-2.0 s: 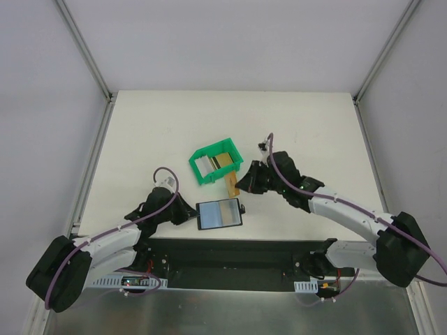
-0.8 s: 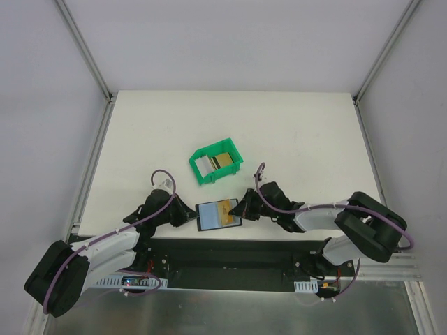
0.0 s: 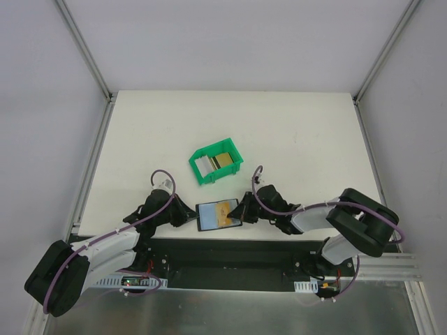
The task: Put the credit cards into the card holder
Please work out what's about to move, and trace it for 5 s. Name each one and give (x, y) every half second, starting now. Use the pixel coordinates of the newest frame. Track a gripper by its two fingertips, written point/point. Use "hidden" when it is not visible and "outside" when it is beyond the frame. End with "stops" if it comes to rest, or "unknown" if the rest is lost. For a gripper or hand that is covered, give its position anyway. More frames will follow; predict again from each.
gold credit card: (223, 214) (216, 214) (214, 215) (213, 215) (214, 216) (212, 216) (211, 216) (211, 215) (214, 214) (216, 213) (219, 212)
robot's right gripper: (228, 215)/(228, 215) (221, 216)/(221, 216) (221, 215)/(225, 215) (214, 214)/(217, 215) (216, 213)/(220, 214) (213, 217)/(217, 217) (215, 216)/(221, 215) (209, 213)/(220, 211) (207, 215)/(222, 212) (205, 214)/(220, 210) (211, 213)/(222, 209)

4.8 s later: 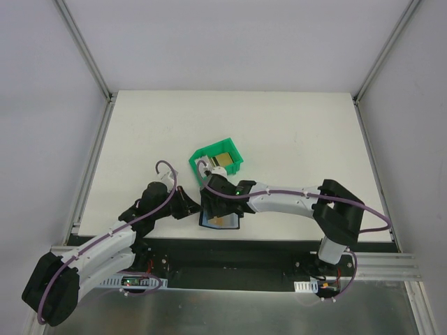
gold credit card: (217, 213) (221, 211) (225, 211) stops
robot's left gripper: (203, 207)/(203, 207) (203, 207)/(203, 207) (202, 209)/(202, 209) (201, 210)/(201, 210) (200, 213)/(200, 213) stops
robot's right gripper: (208, 214)/(221, 210) (215, 212)/(222, 210) (219, 208)/(226, 206) (227, 206)/(232, 204) (229, 212)/(236, 211) (228, 215)/(234, 214) (227, 215)/(234, 214) (228, 216)/(236, 215) (224, 217)/(229, 215) (217, 215)/(220, 214) (201, 216)/(205, 215)

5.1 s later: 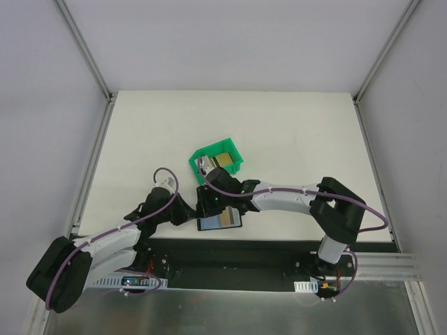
gold credit card: (223, 161) (223, 161) hidden hidden (223, 161) (239, 162) (253, 163) (256, 163) (256, 163) (253, 164) (251, 165)
green plastic bin: (216, 161) (216, 161) (216, 161) (216, 161) (216, 161) (233, 163) (247, 165) (250, 166) (250, 166) (246, 167) (244, 167)
robot's right gripper: (196, 216)/(200, 215) (206, 201)/(213, 200) (212, 191)/(221, 190) (209, 164)/(224, 162) (221, 158)/(236, 157) (236, 165)/(251, 163) (251, 167)/(266, 164) (244, 166)/(260, 164) (234, 169)/(250, 168) (227, 167)/(244, 168) (224, 164)/(242, 167)

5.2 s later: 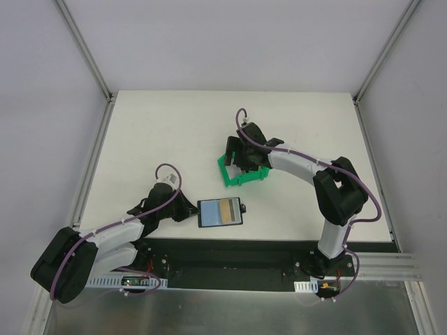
gold credit card: (251, 165) (251, 165) (251, 165) (251, 165) (251, 165) (251, 165) (251, 165) (248, 165) (245, 165) (239, 164) (242, 152)
green plastic bin: (244, 167) (244, 167) (244, 167) (244, 167) (244, 167) (244, 167) (244, 167) (241, 167) (239, 167) (234, 167) (234, 167)
robot's right gripper: (224, 164)/(241, 167) (224, 163)/(244, 163) (229, 157)/(249, 154) (234, 152)/(254, 152) (232, 164)/(249, 163) (227, 169)/(244, 167) (227, 167)/(240, 166) (231, 168)/(237, 168) (234, 168)/(235, 168) (238, 166)/(238, 166) (244, 150)/(244, 150)

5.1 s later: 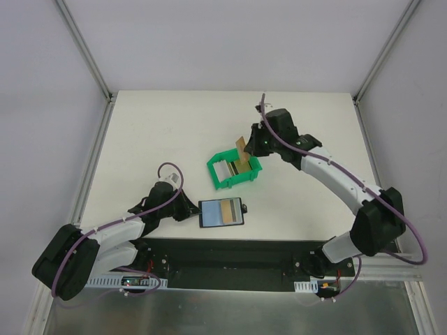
gold credit card: (242, 150) (234, 193) (224, 208) (223, 211) (226, 211) (225, 212) (223, 212) (218, 213) (216, 213) stops
robot's right gripper: (245, 150)/(245, 150) (234, 202)/(234, 202) (227, 207)/(227, 207) (225, 212)/(225, 212) (228, 212)/(228, 212) (227, 213)/(227, 213) (226, 213)/(226, 213) (220, 213)/(222, 214) (223, 210)/(227, 211) (215, 213)/(219, 213) (216, 212)/(222, 212)

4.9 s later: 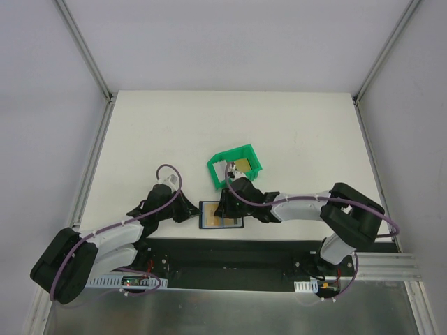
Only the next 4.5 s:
robot's right gripper: (215, 214)/(220, 213) (214, 200)/(227, 198) (211, 211)/(225, 209) (207, 213)/(222, 210) stops

